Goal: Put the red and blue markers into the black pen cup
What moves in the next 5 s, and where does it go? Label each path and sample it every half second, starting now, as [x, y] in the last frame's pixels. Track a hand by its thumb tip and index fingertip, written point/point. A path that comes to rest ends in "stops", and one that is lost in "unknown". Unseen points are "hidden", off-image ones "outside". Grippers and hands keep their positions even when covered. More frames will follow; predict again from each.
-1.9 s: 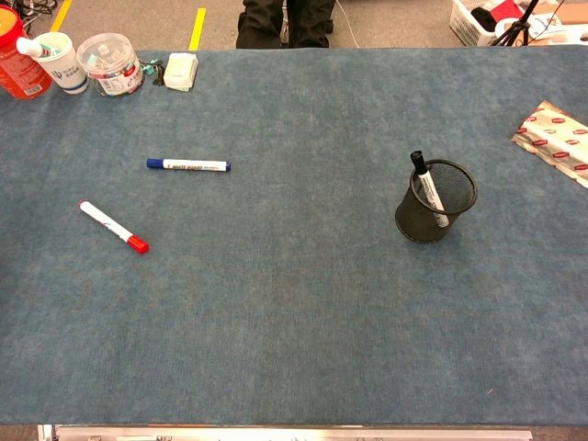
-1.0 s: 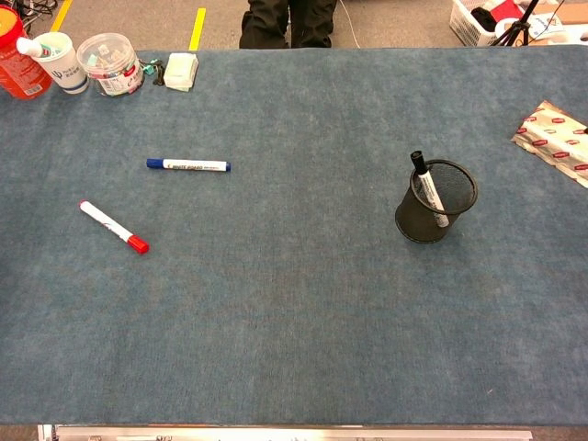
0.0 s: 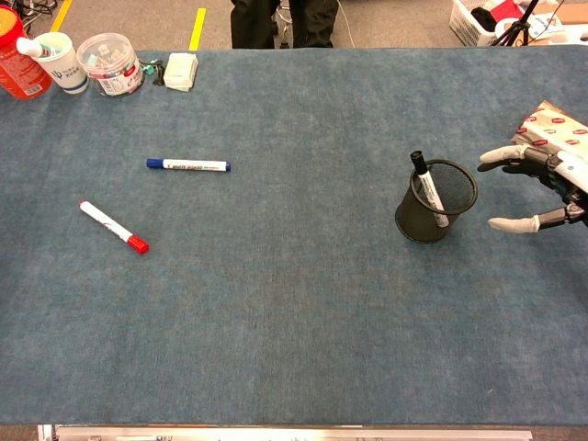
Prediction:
black mesh pen cup: [435, 200] [435, 200] [425, 198] [421, 197] [413, 195] [408, 183] [421, 153] [457, 104] [487, 61] [494, 77] [491, 82]
black marker: [430, 189] [430, 189] [420, 186] [416, 185] [407, 182] [402, 169] [415, 135] [453, 83] [484, 43] [489, 62] [486, 66]
left robot hand: outside outside outside outside outside outside outside outside [31, 202]/[64, 168] [67, 225]/[87, 207] [106, 240]/[124, 225]
right robot hand: [490, 222]/[481, 159] [459, 221]/[452, 159] [437, 226]/[429, 164] [420, 227]/[411, 152] [407, 224]/[398, 151] [401, 211]/[393, 141] [411, 184]/[408, 108] [444, 139]/[452, 51] [470, 97]/[488, 3] [476, 114]/[491, 17] [474, 118]/[490, 22]

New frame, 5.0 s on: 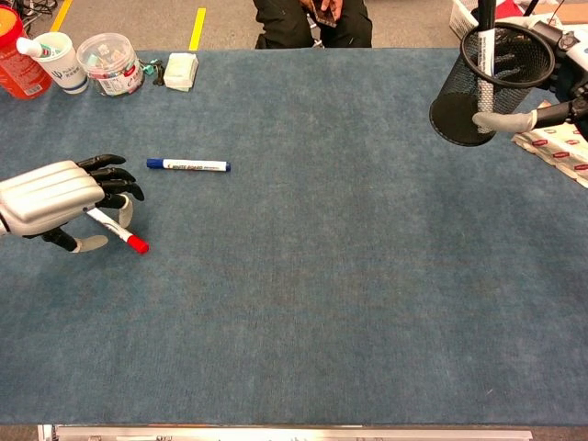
black mesh pen cup: [491, 82] [495, 81] [495, 83] [496, 81] [498, 80] [504, 79] [501, 82] [461, 96] [383, 114] [321, 126] [281, 133]
red marker: [114, 227] [114, 227] [114, 227] [114, 227] [114, 227] [116, 228] [123, 222] [117, 191] [89, 129] [75, 79] [99, 64]
black marker: [486, 66] [491, 64] [491, 66] [492, 64] [494, 62] [500, 62] [496, 65] [452, 78] [372, 98] [307, 113] [267, 122]
left robot hand: [106, 240]/[124, 225] [126, 240]/[149, 222] [121, 244]/[144, 227] [124, 247]/[143, 233] [127, 248]/[140, 236] [130, 247]/[140, 237] [132, 241]/[142, 231] [122, 203]/[130, 189] [89, 131]/[94, 112] [70, 71]/[73, 48] [91, 51]/[94, 24]
right robot hand: [474, 118]/[490, 22] [479, 117]/[494, 21] [478, 118]/[494, 22] [479, 116]/[495, 21] [481, 115]/[497, 20] [486, 114]/[503, 19] [483, 118]/[500, 23] [446, 132]/[456, 41] [375, 150]/[368, 64] [317, 162]/[301, 80] [278, 167]/[265, 88]

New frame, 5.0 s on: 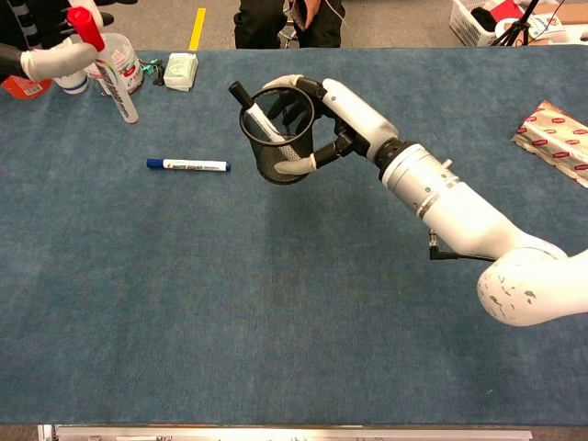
black mesh pen cup: [278, 133] [248, 140] [240, 140] [232, 142] [234, 143] [258, 137] [320, 109] [350, 82] [372, 69] [381, 70] [385, 71]
red marker: [102, 64] [156, 69] [183, 69] [204, 84] [219, 115] [267, 127] [338, 105] [368, 77] [390, 65] [399, 65] [403, 68]
black marker: [265, 122] [234, 128] [227, 129] [221, 127] [222, 126] [258, 114] [313, 91] [343, 62] [363, 48] [373, 49] [378, 50]
left robot hand: [95, 51]/[97, 25] [148, 51]/[152, 29] [177, 51]/[182, 29] [196, 60]/[204, 34] [204, 70]/[226, 32] [179, 92]/[208, 31] [128, 113]/[158, 65] [121, 143]/[145, 110] [135, 160]/[157, 135] [151, 162]/[166, 142] [153, 164]/[164, 148]
right robot hand: [276, 167]/[263, 88] [246, 172]/[235, 94] [235, 172]/[227, 93] [227, 173]/[221, 94] [228, 174]/[225, 94] [252, 168]/[251, 88] [314, 142]/[309, 62] [340, 116]/[340, 31] [360, 105]/[362, 16] [368, 104]/[372, 16] [373, 106]/[376, 18]

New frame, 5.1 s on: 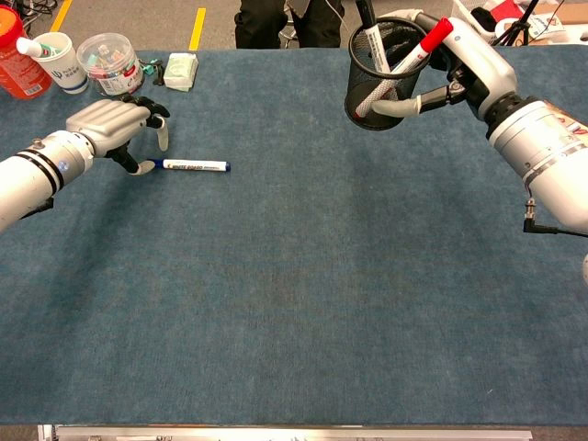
black mesh pen cup: [386, 72] [389, 71] [391, 71] [393, 71] [393, 74] [384, 81] [355, 96] [313, 118] [269, 132] [245, 136] [231, 137]
red marker: [403, 68] [407, 68] [410, 68] [413, 67] [411, 70] [400, 78] [373, 92] [329, 114] [285, 126] [260, 129] [244, 130]
blue marker: [188, 165] [188, 165] [188, 167] [189, 171] [186, 171] [176, 162] [154, 132] [136, 89] [145, 72] [157, 80] [167, 98]
black marker: [379, 51] [382, 50] [384, 49] [386, 49] [385, 51] [375, 60] [347, 76] [305, 99] [262, 110] [237, 114] [223, 114]
left robot hand: [153, 164]/[164, 149] [159, 169]/[169, 154] [163, 172]/[171, 159] [166, 173]/[172, 162] [164, 171]/[169, 160] [152, 160]/[158, 148] [128, 129]/[135, 116] [105, 86]/[113, 69] [113, 68]/[121, 51] [125, 74]/[133, 58] [138, 90]/[146, 75]
right robot hand: [373, 107]/[377, 18] [376, 105]/[381, 18] [378, 105]/[383, 17] [381, 105]/[385, 17] [380, 107]/[384, 20] [371, 115]/[374, 28] [346, 129]/[345, 45] [307, 149]/[304, 70] [264, 161]/[261, 84] [238, 164]/[238, 89] [223, 165]/[225, 90]

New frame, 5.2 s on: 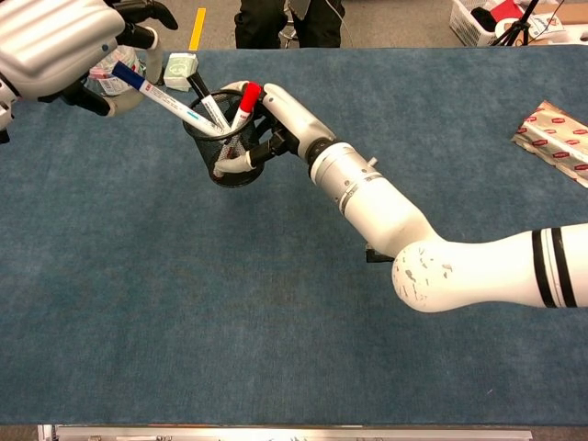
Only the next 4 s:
black mesh pen cup: [224, 137] [225, 132] [254, 125] [281, 138] [277, 161] [266, 177] [270, 184] [284, 185] [288, 185]
red marker: [237, 130] [236, 121] [263, 111] [292, 125] [288, 150] [276, 169] [277, 175] [294, 181] [298, 182]
blue marker: [171, 104] [193, 102] [233, 95] [258, 112] [253, 141] [242, 168] [246, 180] [272, 182] [272, 184]
black marker: [217, 114] [225, 104] [257, 94] [280, 112] [274, 139] [260, 160] [262, 169] [272, 179] [277, 176]
left robot hand: [142, 95]/[152, 81] [134, 100]/[159, 54] [97, 93]/[125, 20] [62, 96]/[83, 17] [45, 105]/[65, 23] [40, 111]/[59, 28] [42, 115]/[61, 33] [49, 119]/[70, 38] [55, 122]/[78, 42]
right robot hand: [216, 165]/[219, 91] [217, 160]/[221, 86] [246, 155]/[248, 77] [275, 168]/[271, 90] [273, 190]/[265, 116] [263, 207]/[251, 137] [265, 213]/[254, 133] [280, 218]/[269, 127] [307, 210]/[291, 116]

